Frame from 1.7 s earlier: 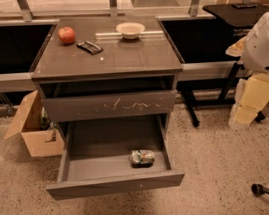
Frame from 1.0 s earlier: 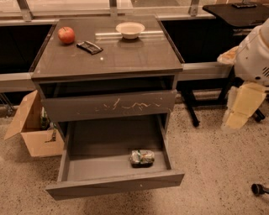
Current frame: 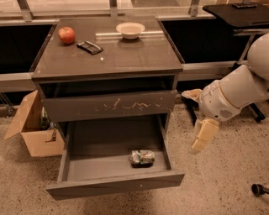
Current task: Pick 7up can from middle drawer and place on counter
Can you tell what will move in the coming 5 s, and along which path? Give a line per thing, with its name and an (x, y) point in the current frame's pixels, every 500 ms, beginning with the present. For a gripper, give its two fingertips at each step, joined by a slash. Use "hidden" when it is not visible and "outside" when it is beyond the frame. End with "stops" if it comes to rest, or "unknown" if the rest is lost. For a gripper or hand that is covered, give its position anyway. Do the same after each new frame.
robot gripper: (182, 94)/(192, 152) (175, 100)/(187, 157) (169, 112)/(181, 164) (165, 121)/(175, 169) (163, 124)/(172, 170) (158, 126)/(165, 168) (154, 127)/(160, 167) (150, 129)/(156, 166) (146, 130)/(151, 166) (143, 137)/(147, 165) (139, 143)/(142, 164)

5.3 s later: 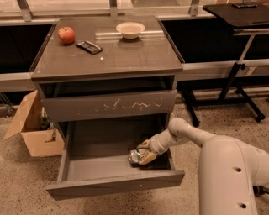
7up can: (141, 156) (144, 149) (148, 143) (148, 136) (147, 130) (147, 122) (145, 114) (144, 106) (142, 86) (138, 60) (137, 52)
robot gripper: (137, 147)/(140, 163) (141, 141)/(144, 157) (145, 134)/(148, 152) (145, 127)/(148, 146) (144, 119)/(148, 139) (143, 111)/(147, 132) (140, 102)/(146, 124) (139, 94)/(145, 116) (137, 74)/(142, 97) (134, 48)/(138, 72) (132, 40)/(137, 63)

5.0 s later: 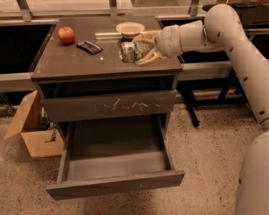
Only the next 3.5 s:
7up can: (137, 52) (130, 47) (126, 44) (127, 46) (131, 45) (134, 45) (135, 47) (134, 48)
robot gripper: (132, 40)/(137, 63) (128, 36)/(130, 58) (124, 33)/(125, 54) (126, 35)/(126, 55) (130, 34)/(128, 53) (136, 31)/(130, 53) (145, 25)/(133, 63) (149, 18)/(137, 59)

